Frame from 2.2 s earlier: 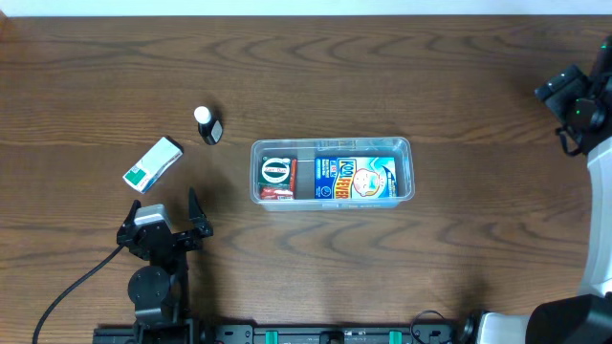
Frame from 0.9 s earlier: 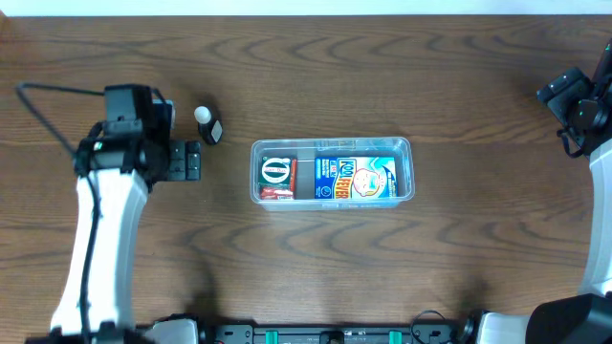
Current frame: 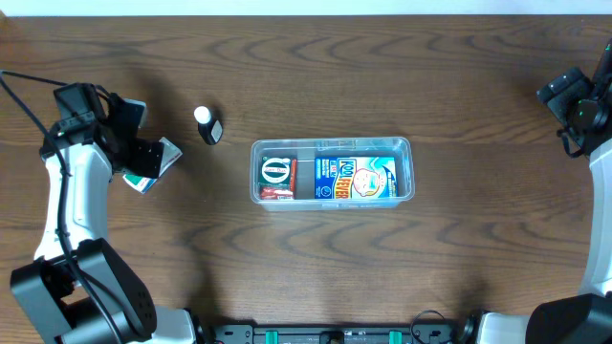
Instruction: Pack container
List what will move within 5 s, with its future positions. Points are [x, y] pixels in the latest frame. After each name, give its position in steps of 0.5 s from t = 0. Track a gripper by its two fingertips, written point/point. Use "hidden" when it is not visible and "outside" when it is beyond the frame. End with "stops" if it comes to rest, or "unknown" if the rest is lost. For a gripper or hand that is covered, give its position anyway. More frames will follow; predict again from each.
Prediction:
white and green box: [153, 164] [153, 164] [153, 164] [153, 164] [153, 164] [154, 165] [154, 166] [155, 166] [169, 159] [202, 144] [235, 128]
robot's left gripper: [108, 143]/[156, 155] [125, 144]/[168, 159] [130, 147]/[171, 162] [130, 146]/[171, 162] [131, 146]/[171, 162] [136, 155]/[175, 169] [137, 163]/[178, 168] [143, 173]/[174, 169] [151, 172]/[167, 169] [143, 156]/[159, 152] [205, 105]/[221, 109]

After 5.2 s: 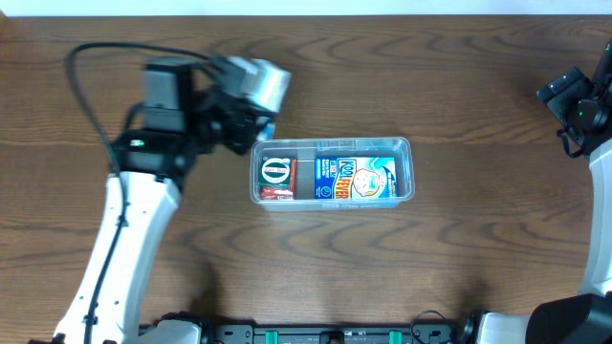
white and green box: [248, 122] [284, 135] [320, 148] [357, 161] [353, 166] stops
robot's left gripper: [269, 103]/[284, 114] [358, 145]/[366, 161] [378, 156]/[381, 172] [372, 152]/[376, 170] [375, 152]/[380, 175] [377, 134]/[391, 176] [222, 46]/[275, 72] [177, 77]/[225, 80] [180, 105]/[226, 100] [183, 111]/[225, 105] [186, 116]/[224, 111]

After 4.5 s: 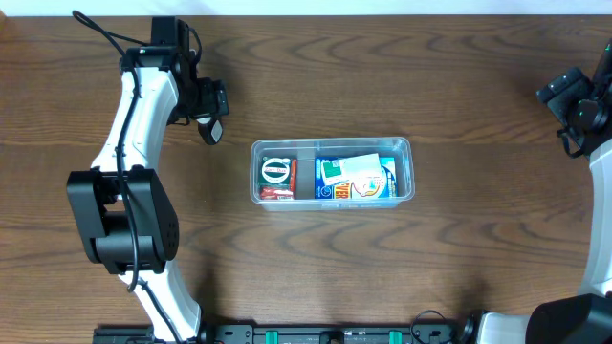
small dark bottle with white cap: [208, 126] [208, 126] [208, 126] [208, 123] [210, 115] [260, 132] [287, 159] hidden [301, 176] stops
robot's left gripper: [183, 111]/[225, 105] [186, 116]/[224, 111] [199, 114]/[214, 111] [202, 114]/[212, 112] [199, 102]/[210, 100] [251, 120]/[262, 119] [285, 148]/[297, 147] [298, 155]/[310, 154] [305, 164]/[316, 163] [306, 172]/[316, 171] [303, 164]/[331, 160]

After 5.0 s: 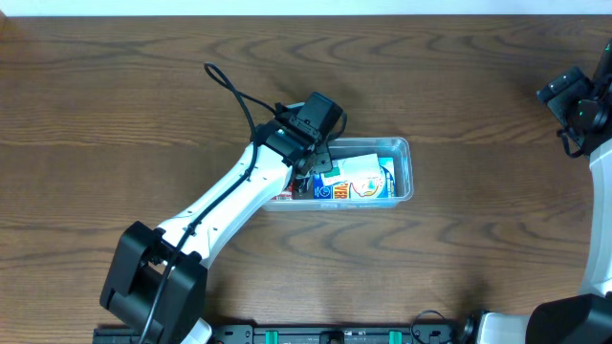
robot's left gripper: [303, 164]/[331, 160] [304, 147]/[344, 144] [267, 141]/[324, 148] [155, 187]/[219, 183] [142, 167]/[200, 161] [146, 188]/[202, 185] [159, 198]/[210, 195] stops
robot's right gripper: [558, 92]/[593, 135] [558, 92]/[593, 135] [558, 92]/[593, 135] [558, 92]/[593, 135] [558, 92]/[593, 135] [558, 92]/[593, 135] [558, 92]/[593, 135] [558, 92]/[593, 135] [558, 92]/[593, 135] [559, 91]/[594, 134] [524, 78]/[570, 118]

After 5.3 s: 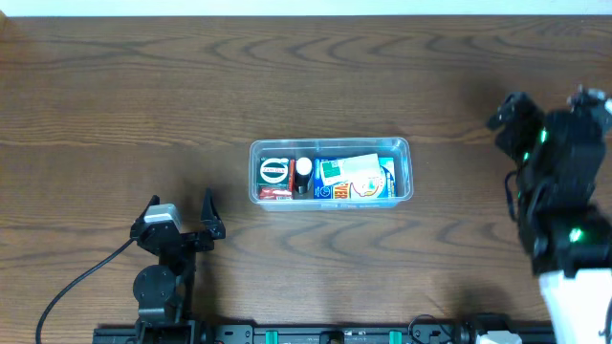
robot's right gripper: [515, 94]/[557, 131] [502, 145]/[542, 171] [475, 172]/[520, 186] [466, 184]/[514, 193] [455, 190]/[506, 194] [451, 191]/[502, 192] stops

